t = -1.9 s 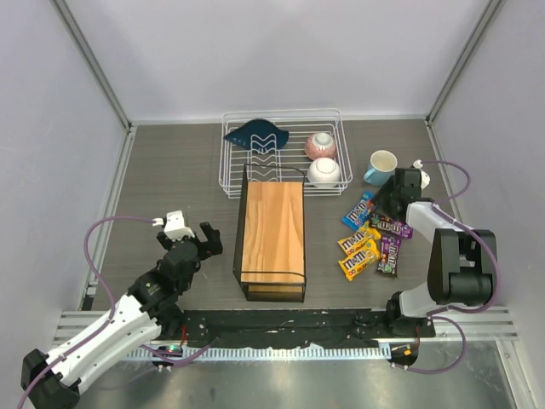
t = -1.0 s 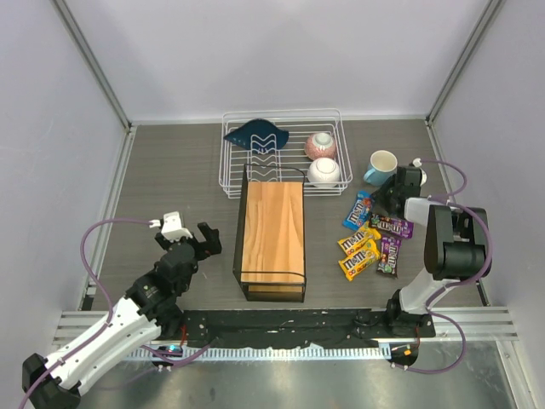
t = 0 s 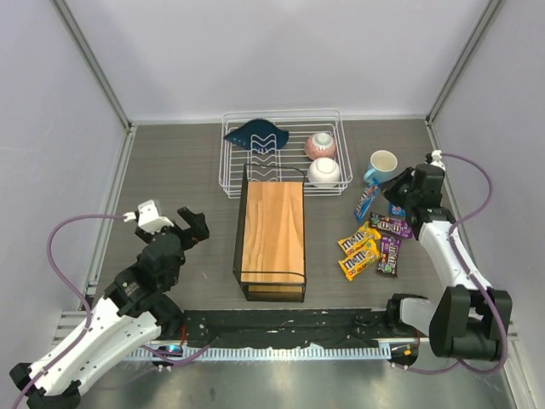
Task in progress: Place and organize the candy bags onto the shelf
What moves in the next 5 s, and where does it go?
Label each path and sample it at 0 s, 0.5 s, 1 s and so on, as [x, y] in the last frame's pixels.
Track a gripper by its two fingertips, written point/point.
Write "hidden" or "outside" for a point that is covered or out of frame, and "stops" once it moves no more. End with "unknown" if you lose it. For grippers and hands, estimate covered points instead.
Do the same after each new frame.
blue M&M's bag: [367, 201] [374, 202] [374, 202] [374, 202] [374, 202] [375, 203] [383, 190] [376, 179] [335, 182] [293, 205] [283, 223]
robot's left gripper: [173, 225]/[201, 213] [171, 228]/[199, 217] [173, 231]/[201, 221] [174, 233]/[202, 224] stops
robot's right gripper: [382, 186]/[382, 186] [395, 160]/[396, 161] [374, 195]/[385, 205] [374, 198]/[383, 211] [380, 202]/[388, 214] [387, 203]/[387, 203] [397, 187]/[397, 187] [395, 175]/[395, 175] [342, 176]/[342, 176] [304, 199]/[304, 199] [292, 207]/[304, 213]

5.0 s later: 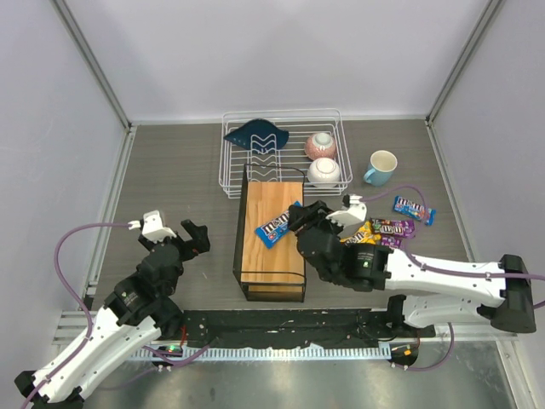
blue M&M's bag: [415, 210] hidden [415, 210] [415, 210] [415, 210] [413, 208] [417, 196] [437, 168] [360, 141] [298, 206] [284, 244]
robot's right gripper: [293, 206]/[307, 213] [395, 188]/[407, 206] [422, 194]/[437, 220] [415, 203]/[422, 225] [412, 207]/[417, 224] [415, 208]/[419, 224] [419, 209]/[419, 209] [447, 174]/[447, 174] [374, 134]/[375, 135] [310, 198]/[310, 198] [280, 236]/[287, 236]

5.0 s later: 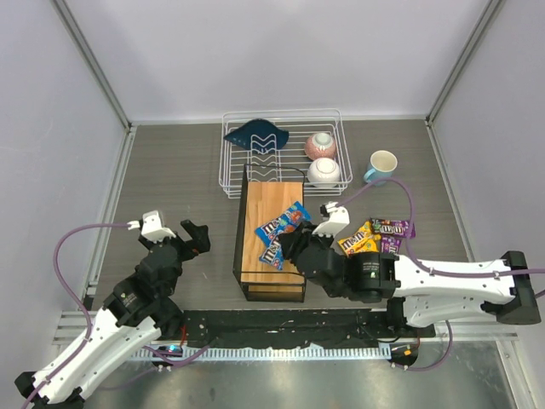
purple M&M's bag: [393, 228] [393, 228] [393, 228] [393, 228] [393, 228] [391, 226] [395, 218] [389, 197] [338, 169] [288, 176] [268, 183]
robot's right gripper: [282, 234]/[292, 235] [339, 199]/[359, 209] [381, 210]/[399, 230] [375, 226]/[387, 244] [399, 228]/[407, 247] [405, 226]/[410, 241] [406, 227]/[406, 227] [428, 178]/[428, 178] [357, 146]/[357, 146] [293, 156]/[293, 156] [275, 172]/[275, 172]

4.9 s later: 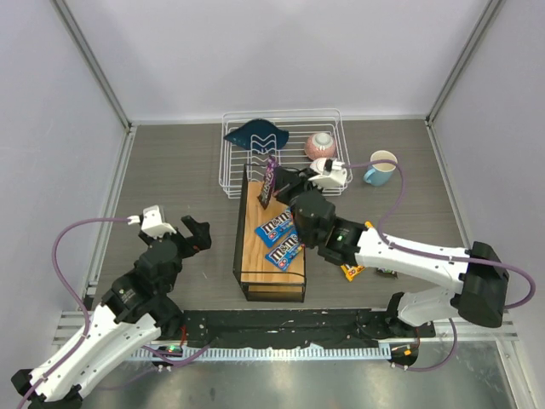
purple M&M's bag: [268, 181] [262, 193] [270, 197] [283, 200] [276, 202] stops
robot's right gripper: [278, 169]/[278, 169] [274, 184]/[274, 184] [279, 191]/[287, 194] [281, 195]/[301, 201] [264, 210]/[285, 210] [300, 192]/[320, 195] [306, 199]/[323, 200] [296, 200]/[311, 199] [294, 193]/[306, 192] [291, 196]/[298, 195] [296, 196]/[296, 196]

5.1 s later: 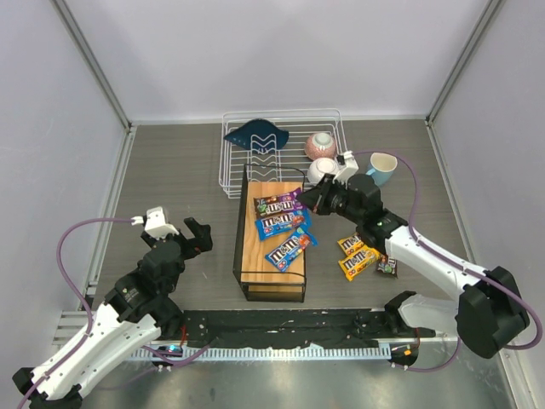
blue M&M's bag: [283, 223] [283, 224] [283, 224] [283, 224] [283, 224] [283, 224] [283, 225] [285, 229] [279, 235] [278, 231] [277, 228]
blue M&M's bag: [290, 248] [290, 248] [290, 248] [290, 248] [290, 248] [290, 248] [290, 249] [289, 253] [282, 261] stops
robot's right gripper: [299, 196]/[299, 196] [306, 189]/[306, 189] [298, 194]/[298, 194] [294, 194]/[294, 194] [290, 192]/[298, 195] [297, 200]/[308, 202] [298, 214]/[304, 215] [304, 212]/[304, 212] [297, 224]/[297, 224] [301, 219]/[301, 219] [298, 219]/[298, 219]

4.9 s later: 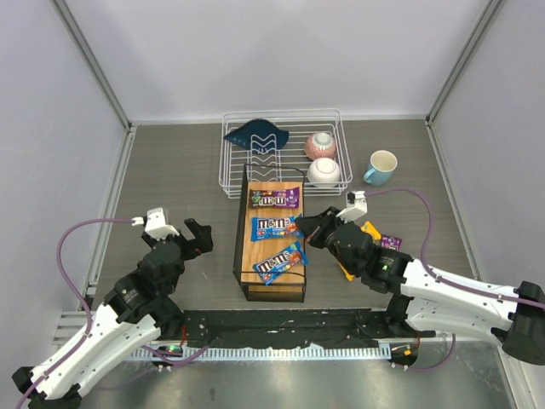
blue M&M's bag: [280, 262] [280, 262] [280, 262] [280, 262] [280, 262] [280, 262] [280, 262] [280, 262] [280, 262] [285, 260] [290, 254]
robot's right gripper: [298, 219]/[298, 219] [296, 221]/[296, 221] [294, 220]/[294, 220] [290, 218]/[299, 222] [303, 220]/[316, 224] [288, 244]/[300, 243] [295, 244]/[303, 243] [294, 248]/[301, 247] [293, 251]/[300, 250] [302, 247]/[302, 247] [307, 245]/[307, 245]

